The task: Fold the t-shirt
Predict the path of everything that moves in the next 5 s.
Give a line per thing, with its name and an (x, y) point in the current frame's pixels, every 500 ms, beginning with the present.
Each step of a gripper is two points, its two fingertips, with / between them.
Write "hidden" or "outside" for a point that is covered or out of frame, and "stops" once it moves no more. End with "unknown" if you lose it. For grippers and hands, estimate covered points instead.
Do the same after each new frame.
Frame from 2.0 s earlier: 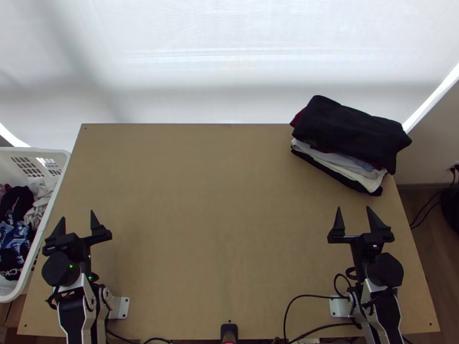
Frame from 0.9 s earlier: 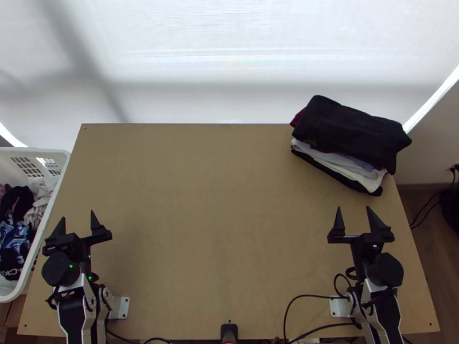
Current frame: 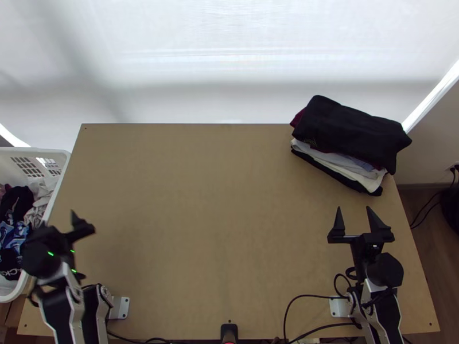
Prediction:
black printed t-shirt: (13, 231) (13, 231) (13, 231) (13, 230) (12, 226) (12, 209) (23, 172) (66, 148) (212, 180) (231, 219) (227, 232)
robot's left gripper: (59, 213)/(59, 213) outside outside outside outside outside outside (34, 88)/(34, 88) (184, 162)/(184, 162) (211, 227)/(211, 227) (207, 274)/(207, 274)

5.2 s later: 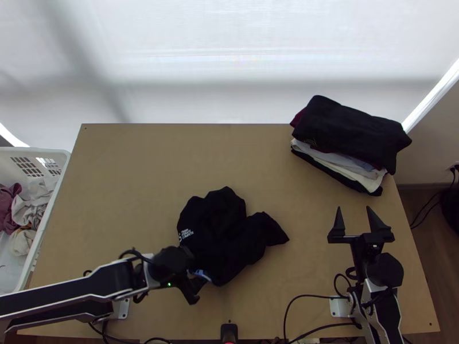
black printed t-shirt: (225, 237) (225, 238) (225, 238) (225, 238) (225, 236) (209, 216) (140, 148) (47, 143) (135, 188) (161, 190) (188, 192)
robot's left gripper: (204, 270)/(204, 270) (178, 203)/(178, 203) (170, 210)/(170, 210) (184, 206)/(184, 206) (198, 204)/(198, 204) (178, 157)/(178, 157) (33, 74)/(33, 74) (26, 56)/(26, 56) (178, 122)/(178, 122) (241, 153)/(241, 153) (290, 147)/(290, 147)

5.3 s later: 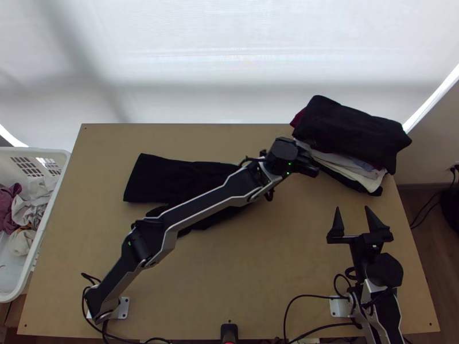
black printed t-shirt: (204, 193) (204, 193) (204, 193) (204, 193) (204, 193) (204, 193) (204, 193) (204, 193) (205, 192) (208, 186) (210, 185)
robot's left gripper: (308, 149)/(308, 149) (255, 105)/(255, 105) (160, 85)/(160, 85) (93, 118)/(93, 118) (60, 129)/(60, 129) (57, 133)/(57, 133) (61, 137)/(61, 137) (63, 139)/(63, 139) (63, 136)/(63, 136) (97, 143)/(97, 143) (114, 158)/(114, 158)
robot's right gripper: (352, 205)/(352, 205) (348, 206)/(348, 206) (349, 191)/(349, 191) (280, 172)/(280, 172) (211, 186)/(211, 186) (191, 184)/(191, 184) (188, 197)/(188, 197) (188, 201)/(188, 201) (187, 191)/(187, 191) (205, 181)/(205, 181) (222, 180)/(222, 180)

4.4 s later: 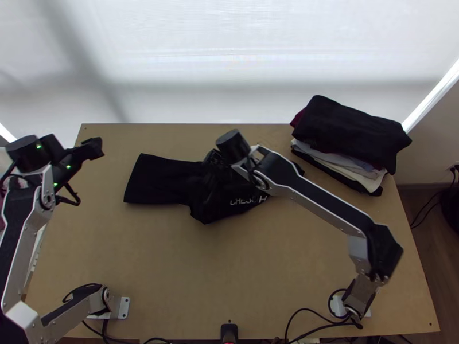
black printed t-shirt: (208, 186) (209, 186) (210, 185) (210, 184) (208, 171) (205, 158) (202, 140) (196, 103) (203, 79) (233, 107) (235, 220)
robot's left gripper: (92, 142)/(92, 142) (110, 153)/(110, 153) (122, 154)/(122, 154) (133, 162)/(133, 162) (137, 164)/(137, 164) (124, 146)/(124, 146) (88, 99)/(88, 99) (19, 61)/(39, 39) outside outside outside
robot's right gripper: (200, 180)/(200, 180) (220, 180)/(220, 180) (222, 178)/(222, 178) (224, 174)/(224, 174) (224, 174)/(224, 174) (244, 153)/(244, 153) (281, 109)/(281, 109) (317, 26)/(317, 26) outside outside outside

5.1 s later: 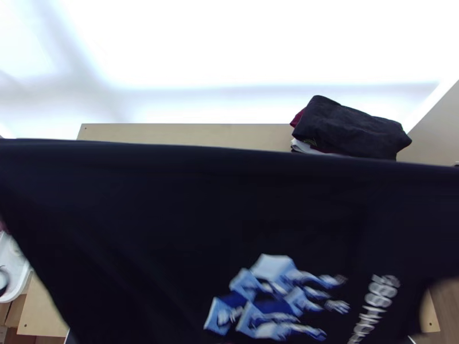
black printed t-shirt: (233, 245) (239, 249) (223, 234) (207, 218) (198, 198) (199, 186) (206, 199) stops
robot's left gripper: outside (55, 185)/(77, 175) (68, 182)/(86, 170) (48, 166)/(67, 148) (53, 147)/(72, 130) (70, 130)/(89, 115) (72, 122)/(72, 122) (66, 111)/(66, 111) (79, 136)/(79, 136) (79, 140)/(79, 140) (82, 145)/(82, 145)
robot's right gripper: outside (361, 193)/(361, 193) (320, 172)/(320, 172) (298, 137)/(298, 137) (280, 112)/(280, 112) (274, 102)/(274, 102) (291, 100)/(291, 100) (295, 150)/(295, 150) (303, 228)/(303, 228) (298, 236)/(298, 236) (289, 237)/(289, 237)

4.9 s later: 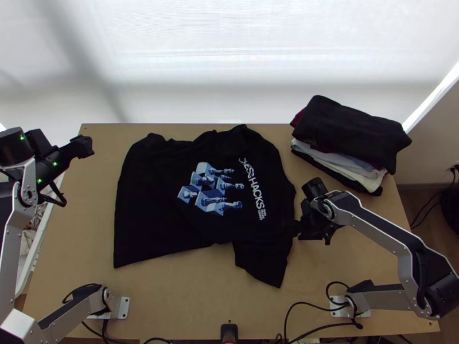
black printed t-shirt: (206, 199) (206, 199) (206, 199) (206, 199) (206, 199) (204, 184) (202, 170) (201, 156) (209, 110) (220, 108) (227, 240)
robot's left gripper: (80, 142)/(80, 142) (105, 201)/(105, 201) (112, 256)/(112, 256) (114, 267)/(114, 267) (114, 263)/(114, 263) (124, 250)/(124, 250) (112, 204)/(112, 204) (62, 147)/(94, 137) outside/(24, 52) outside outside
robot's right gripper: (291, 236)/(291, 236) (286, 233)/(286, 233) (286, 232)/(286, 232) (287, 232)/(287, 232) (286, 231)/(286, 231) (287, 230)/(287, 230) (291, 212)/(291, 212) (311, 128)/(311, 128) (342, 40)/(342, 40) outside outside

